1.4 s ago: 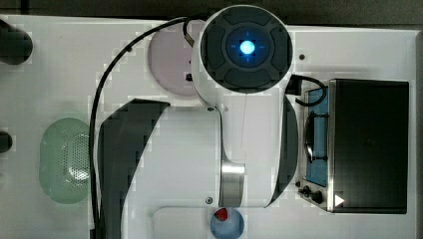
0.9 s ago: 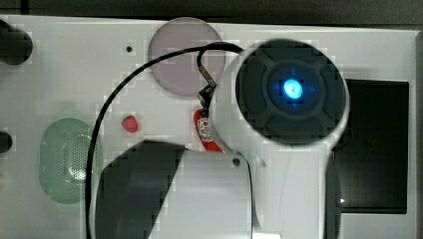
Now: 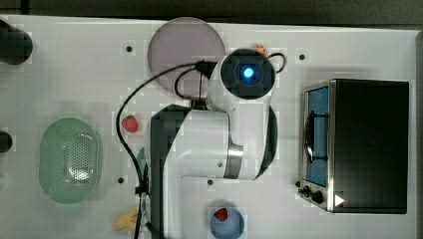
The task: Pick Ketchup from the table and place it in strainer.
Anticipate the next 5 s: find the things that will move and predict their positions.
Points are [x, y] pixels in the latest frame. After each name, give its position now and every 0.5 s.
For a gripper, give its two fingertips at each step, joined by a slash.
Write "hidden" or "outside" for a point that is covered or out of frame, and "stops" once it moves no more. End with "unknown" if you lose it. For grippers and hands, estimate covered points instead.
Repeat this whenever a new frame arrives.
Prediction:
red ketchup bottle: hidden [208, 133] hidden hidden hidden hidden hidden hidden [70, 159] [71, 155] [74, 155]
gripper: [240, 113]/[204, 111] [230, 125]/[199, 131] [226, 126]/[198, 134] [224, 130]/[198, 137] [217, 136]/[199, 142] [222, 140]/[203, 145] [210, 128]/[184, 134] [134, 144]/[107, 147] [79, 159]/[55, 158] [78, 164]/[48, 161] [84, 156]/[51, 148]

